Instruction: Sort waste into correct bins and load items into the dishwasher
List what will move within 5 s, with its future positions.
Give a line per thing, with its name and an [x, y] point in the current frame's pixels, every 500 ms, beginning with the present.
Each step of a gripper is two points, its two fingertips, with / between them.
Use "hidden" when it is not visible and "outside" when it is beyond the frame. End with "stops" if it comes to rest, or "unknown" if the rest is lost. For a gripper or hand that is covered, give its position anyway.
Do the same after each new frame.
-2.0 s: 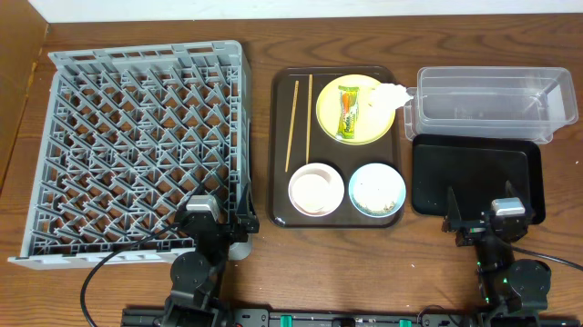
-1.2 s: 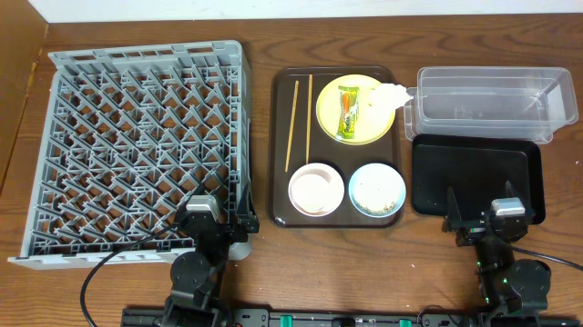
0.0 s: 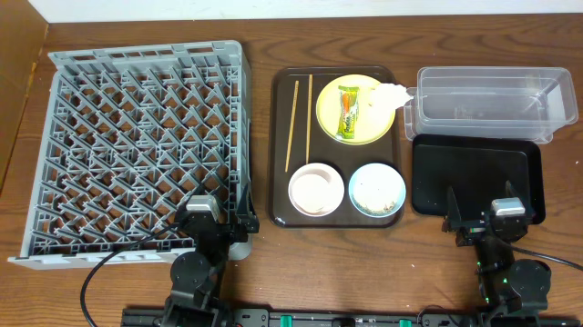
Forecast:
crumpled white napkin: [390, 96] [390, 96] [390, 96] [390, 96] [390, 96] [390, 96] hidden hidden hidden [463, 94] [464, 104]
left gripper: [196, 185]/[247, 183] [196, 185]/[247, 183] [196, 185]/[247, 183] [197, 185]/[249, 183] [199, 182]/[250, 180] [183, 160]/[239, 159] [191, 155]/[244, 157] [195, 156]/[249, 158] [199, 156]/[252, 159] stops
right gripper: [450, 188]/[508, 182] [450, 188]/[508, 182] [452, 188]/[510, 182] [454, 187]/[513, 182] [439, 188]/[498, 174] [439, 148]/[490, 126] [392, 126]/[399, 98] [373, 114]/[380, 88] [379, 108]/[384, 92] [422, 100]/[427, 91] [424, 99]/[440, 87]

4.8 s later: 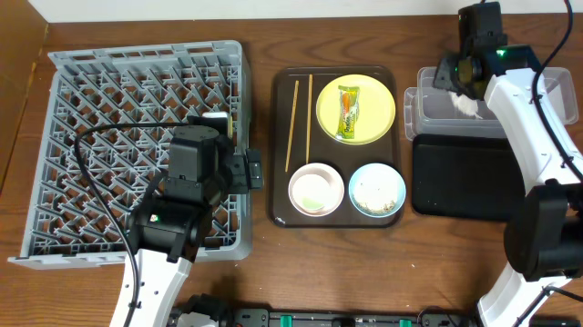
green and orange snack wrapper: [347, 113] [347, 113] [347, 113] [391, 106] [435, 99] [439, 96] stops
light blue bowl: [377, 190] [377, 190] [377, 190] [377, 190] [377, 190] [377, 190] [377, 190] [380, 187] [384, 180] [398, 170] [430, 160]
rice and food scraps: [376, 192] [376, 192] [376, 192] [376, 192] [376, 192] [376, 192] [376, 192] [379, 190] [384, 183] [401, 174] [441, 167]
right gripper: [453, 96]/[467, 82] [367, 106]/[386, 98] [341, 114]/[355, 111] [387, 106]/[399, 102] [433, 98]/[443, 93] [397, 131]/[408, 123] [359, 169]/[372, 161] [355, 189]/[366, 183] [358, 185]/[366, 181] [378, 172]/[384, 170] [423, 152]/[427, 153]

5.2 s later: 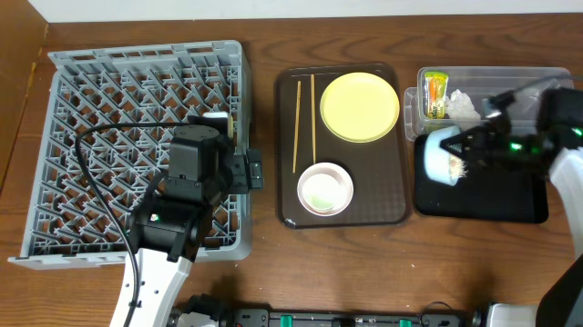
light blue bowl: [444, 155] [451, 154] [449, 152] [450, 155] [450, 156] [441, 149] [431, 147] [420, 155] [398, 167] [380, 176] [381, 177]
rice and food scraps: [456, 164] [465, 183] [462, 183] [462, 183] [461, 183] [459, 181] stops
right gripper: [441, 144]/[445, 146] [459, 146]/[461, 150] [458, 145]/[460, 148] [457, 147]/[459, 150] [457, 147]/[458, 151] [448, 142]/[450, 145] [437, 140]/[439, 143] [421, 149]/[424, 151] [389, 169]/[394, 168] [370, 177]/[375, 170] [400, 143]/[401, 118]

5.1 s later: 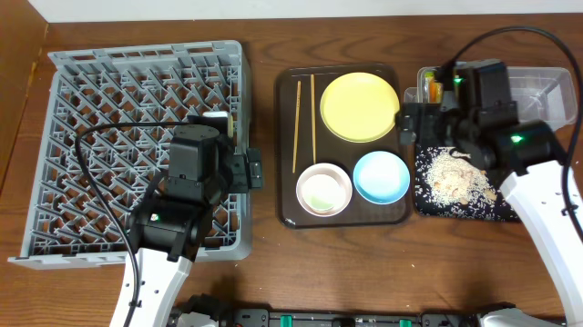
white cup: [322, 190] [322, 190] [322, 190] [322, 190] [321, 183] [312, 147] [301, 151] [296, 153] [300, 151] [295, 155] [278, 166]
left gripper: [200, 156]/[253, 159] [200, 156]/[253, 159] [208, 158]/[260, 161] [222, 160]/[268, 165] [249, 154]/[275, 157] [268, 162]/[280, 163] [272, 170]/[282, 169] stops
right gripper: [404, 138]/[404, 111] [409, 140]/[409, 111] [368, 167]/[375, 144] [334, 188]/[346, 182] [334, 180]/[340, 177] [328, 134]/[331, 130] [318, 134]/[320, 129] [307, 132]/[309, 128] [312, 130]/[314, 124] [310, 134]/[311, 127] [291, 143]/[293, 138]

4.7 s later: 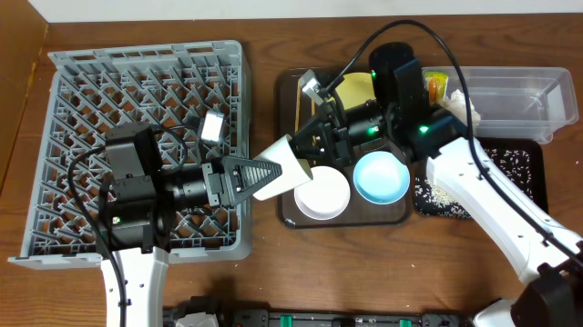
white cup: [280, 168] [277, 163] [280, 159] [224, 175] [157, 210] [136, 231] [143, 233] hidden hidden hidden hidden
left gripper: [273, 170]/[282, 169] [273, 169]/[282, 167] [274, 168]/[283, 167] [220, 170]/[237, 183] [156, 205]/[174, 205] [123, 226]/[151, 203] [168, 194]/[196, 191] [205, 183]/[234, 200] [211, 202]/[252, 219] stops
right gripper: [291, 145]/[293, 140] [291, 142]/[293, 136] [301, 148]/[297, 127] [316, 151]/[319, 139] [312, 163]/[319, 152] [308, 170]/[315, 159] [311, 162]/[318, 151] [317, 151]/[325, 140] [324, 144]/[333, 132] [320, 137]/[335, 118] [339, 141]/[349, 123]

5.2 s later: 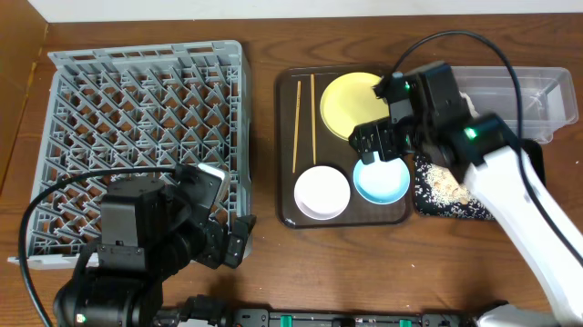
left gripper: [211, 202]/[252, 219] [211, 202]/[252, 219] [211, 202]/[252, 219] [211, 202]/[252, 219] [212, 200]/[253, 217] [215, 192]/[256, 210] [240, 149]/[275, 159] [265, 122]/[292, 126] [282, 121]/[302, 123] [292, 120]/[307, 122] [291, 122]/[296, 123]
right gripper: [353, 145]/[359, 130] [423, 163]/[428, 134] [433, 193]/[478, 162] [434, 197]/[485, 172] [435, 200]/[491, 181] stops

